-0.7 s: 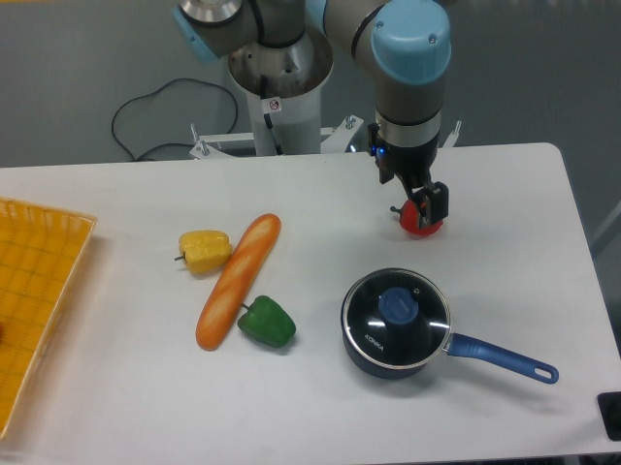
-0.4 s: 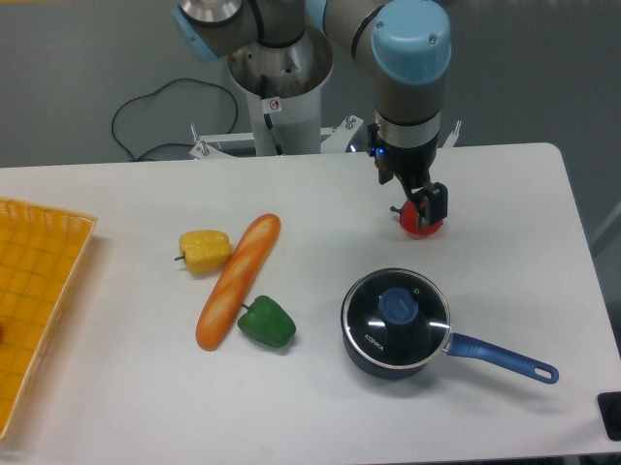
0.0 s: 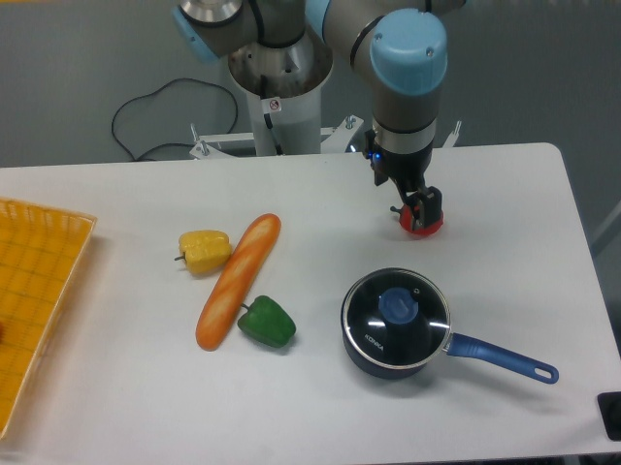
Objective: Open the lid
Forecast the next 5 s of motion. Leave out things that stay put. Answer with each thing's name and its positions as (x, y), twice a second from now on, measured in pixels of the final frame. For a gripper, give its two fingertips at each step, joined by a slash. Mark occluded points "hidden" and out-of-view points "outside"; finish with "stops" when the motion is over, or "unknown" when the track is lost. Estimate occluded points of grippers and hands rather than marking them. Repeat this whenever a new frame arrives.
gripper: (418, 225)/(384, 184) (412, 229)/(379, 189) (404, 242)/(368, 204) (407, 283)/(370, 243) (408, 320)/(373, 277) (419, 342)/(382, 300) (417, 336)/(381, 294) (409, 328)/(374, 286) (400, 320)/(380, 296) (402, 318)/(384, 299) (400, 319)/(383, 302)

